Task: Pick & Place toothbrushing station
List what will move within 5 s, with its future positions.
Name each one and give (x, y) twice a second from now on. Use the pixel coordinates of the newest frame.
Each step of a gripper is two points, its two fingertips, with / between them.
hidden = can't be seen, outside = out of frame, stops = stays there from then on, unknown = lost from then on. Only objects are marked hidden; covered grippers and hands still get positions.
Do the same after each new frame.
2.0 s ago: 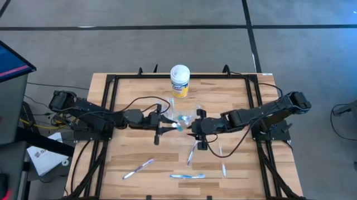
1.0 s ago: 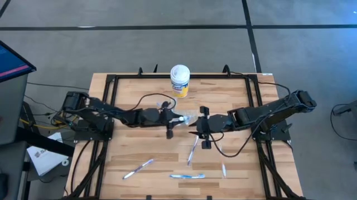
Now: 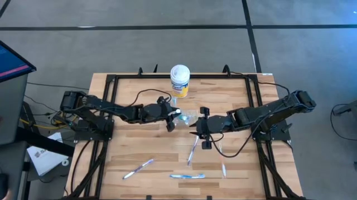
robot's left gripper: (179, 109)/(180, 112) (179, 109)/(180, 112) (179, 109)/(181, 113) (179, 108)/(181, 113) (181, 119)/(182, 124) (180, 122)/(181, 127) stops
robot's right gripper: (190, 132)/(190, 127) (190, 132)/(190, 127) (190, 132)/(190, 127) (190, 132)/(190, 127) (197, 141)/(196, 136) (212, 148)/(214, 143) (215, 154)/(217, 150) (218, 157)/(222, 154) (218, 161)/(222, 158) (218, 159)/(222, 157) (222, 158)/(223, 157)

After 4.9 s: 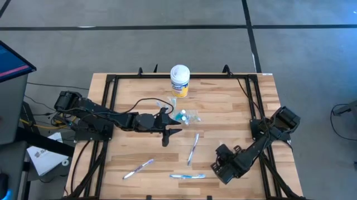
pink and white toothbrush: hidden hidden (215, 154) (210, 148) (202, 145) (194, 144) (190, 142) stops
robot's left gripper: (181, 124)/(182, 129) (181, 124)/(182, 129) (181, 124)/(182, 129) (181, 125)/(182, 130) (183, 133)/(182, 138) (183, 135)/(182, 140) (184, 133)/(182, 139) (183, 134)/(183, 135) stops
robot's right gripper: (220, 159)/(222, 157) (222, 158)/(222, 158) (215, 153)/(215, 153) (208, 147)/(208, 147) (199, 145)/(199, 145) (193, 144)/(193, 144) (187, 141)/(187, 141) (186, 139)/(186, 139) (189, 139)/(189, 138) (190, 140)/(193, 133) (190, 145)/(193, 138)

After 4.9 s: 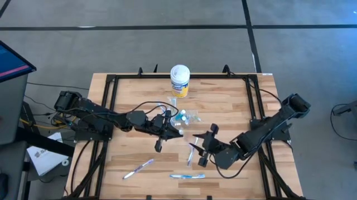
pink and white toothbrush: (187, 142) (187, 143) (187, 143) (188, 142) (193, 134) (199, 119) (200, 108) (200, 104) (199, 102) (196, 104) (193, 106)
robot's right gripper: (190, 143)/(193, 136) (186, 143)/(188, 136) (182, 141)/(183, 136) (181, 138)/(182, 138) (191, 129)/(191, 128) (198, 114)/(198, 114) (196, 101)/(196, 101) (196, 98)/(196, 97) (200, 98)/(200, 97) (194, 100)/(195, 100) (191, 102)/(191, 102)

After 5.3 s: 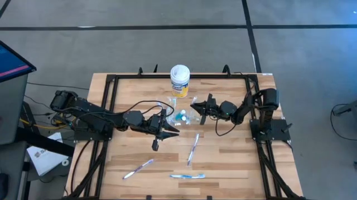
robot's right gripper: (191, 104)/(191, 104) (190, 106)/(191, 105) (189, 109)/(191, 104) (189, 109)/(191, 102) (194, 103)/(196, 96) (201, 123)/(201, 116) (204, 151)/(202, 145) (207, 169)/(205, 164) (207, 176)/(206, 172) stops

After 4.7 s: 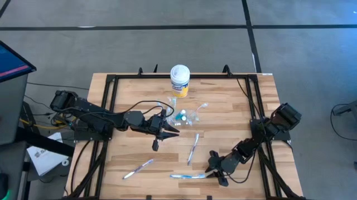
light blue and white toothbrush: (187, 177) (187, 177) (187, 177) (187, 177) (187, 177) (187, 177) (187, 177) (187, 176) (188, 176) (188, 175) (188, 166)

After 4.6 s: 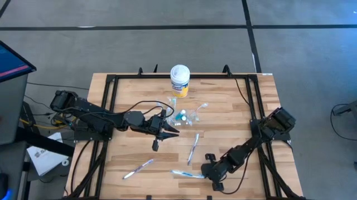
light blue and white toothbrush: (188, 174) (188, 164) (189, 154) (189, 148) (188, 147) (188, 147) (188, 146) (188, 145) (188, 142) (183, 141) (178, 141)
robot's left gripper: (179, 133)/(179, 135) (179, 133)/(179, 136) (179, 134)/(178, 136) (179, 134)/(178, 136) (176, 142)/(175, 145) (173, 146)/(172, 150) (171, 149)/(171, 149) (172, 147)/(172, 147) (173, 147)/(173, 147) (170, 142)/(170, 142) (164, 144)/(164, 144)
robot's right gripper: (207, 178)/(207, 177) (207, 169)/(207, 168) (209, 155)/(209, 155) (209, 148)/(209, 148) (207, 147)/(207, 147) (206, 146)/(206, 146) (206, 147)/(206, 147) (207, 148)/(207, 148) (211, 147)/(211, 144) (207, 147)/(207, 144) (198, 156)/(198, 153)

